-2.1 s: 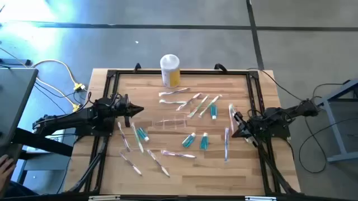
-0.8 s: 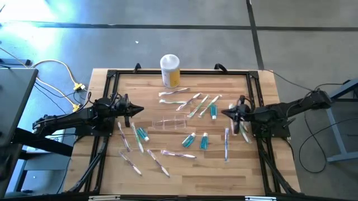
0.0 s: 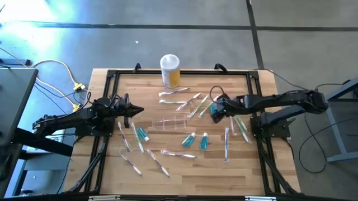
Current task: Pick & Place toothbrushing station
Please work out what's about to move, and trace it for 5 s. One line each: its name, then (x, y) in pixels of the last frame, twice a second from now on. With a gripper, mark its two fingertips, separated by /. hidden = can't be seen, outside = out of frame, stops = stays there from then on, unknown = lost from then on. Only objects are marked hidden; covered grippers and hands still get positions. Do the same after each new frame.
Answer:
small teal bottle with white cap: (214, 111) (214, 111) (214, 111) (214, 111) (213, 115) (206, 122) (197, 126) stops
robot's left gripper: (144, 110)/(144, 111) (144, 108)/(144, 113) (144, 105)/(144, 112) (143, 105)/(144, 112) (144, 109)/(143, 116) (146, 115)/(144, 121) (173, 121)/(172, 128) (191, 123)/(191, 131) (191, 121)/(191, 128) stops
robot's right gripper: (213, 112)/(220, 108) (212, 111)/(220, 108) (210, 113)/(218, 109) (212, 114)/(216, 112) (214, 117)/(217, 114) (200, 125)/(202, 121) (193, 127)/(194, 123) stops

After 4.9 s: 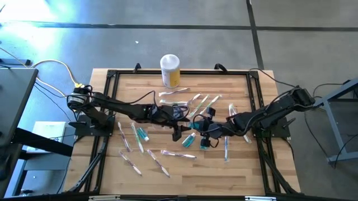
small teal bottle with white cap: (195, 126) (196, 126) (196, 127) (196, 127) (196, 127) (193, 130) (187, 134) (185, 135) stops
robot's left gripper: (191, 120)/(192, 127) (192, 120)/(193, 127) (194, 122)/(194, 129) (194, 123)/(194, 128) (194, 124)/(194, 127) (190, 125)/(190, 129) (182, 133)/(182, 137) stops
robot's right gripper: (193, 128)/(194, 124) (193, 129)/(194, 125) (193, 129)/(194, 125) (194, 129)/(194, 125) (194, 129)/(195, 124) (201, 128)/(204, 121) (197, 138)/(198, 131) (192, 142)/(192, 131) (191, 143)/(190, 132) (190, 140)/(190, 132) (190, 138)/(190, 134)

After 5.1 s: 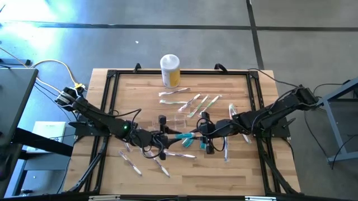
small teal bottle with white cap: (185, 136) (185, 135) (187, 132) (189, 127) (189, 124) (190, 123) (188, 116) (175, 114) (168, 114) (167, 116) (167, 119)
robot's left gripper: (182, 132)/(182, 138) (180, 127)/(180, 140) (174, 125)/(174, 137) (159, 115)/(161, 127) (159, 114)/(161, 126) (159, 114)/(161, 126) (151, 112)/(154, 124) (142, 109)/(144, 121) (143, 115)/(144, 126) stops
robot's right gripper: (190, 138)/(190, 134) (191, 137)/(191, 134) (192, 134)/(192, 130) (194, 128)/(194, 124) (195, 127)/(195, 124) (195, 126)/(195, 123) (194, 117)/(194, 113) (181, 114)/(180, 111) (176, 107)/(174, 105) (174, 114)/(172, 113) (175, 114)/(172, 113)

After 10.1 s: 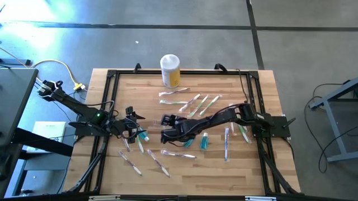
robot's left gripper: (146, 119)/(147, 130) (146, 119)/(147, 130) (146, 119)/(147, 130) (146, 119)/(147, 130) (146, 119)/(147, 130) (146, 122)/(146, 134) (146, 131)/(144, 142) (151, 133)/(147, 145) (146, 143)/(145, 153) (141, 143)/(137, 154) (144, 142)/(139, 152)
robot's right gripper: (176, 115)/(173, 115) (179, 117)/(175, 116) (181, 117)/(176, 116) (183, 115)/(177, 113) (187, 106)/(181, 105) (199, 107)/(198, 101) (219, 115)/(223, 109) (214, 115)/(219, 110) stops

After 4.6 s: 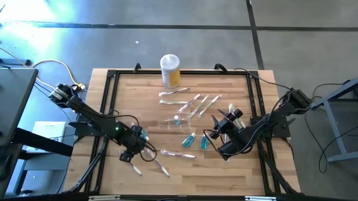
wrapped green toothbrush: (138, 137) (138, 137) (138, 137) (138, 137) (136, 138) (134, 138) (139, 133) (150, 123) (155, 111) (160, 111) (163, 118)
robot's left gripper: (140, 142)/(137, 153) (144, 141)/(139, 151) (145, 140)/(140, 150) (142, 141)/(136, 150) (139, 147)/(138, 148) (145, 145)/(144, 146) (149, 144)/(148, 145) (159, 122)/(159, 124) (156, 108)/(156, 109) (165, 108)/(165, 110) (163, 110)/(163, 111)

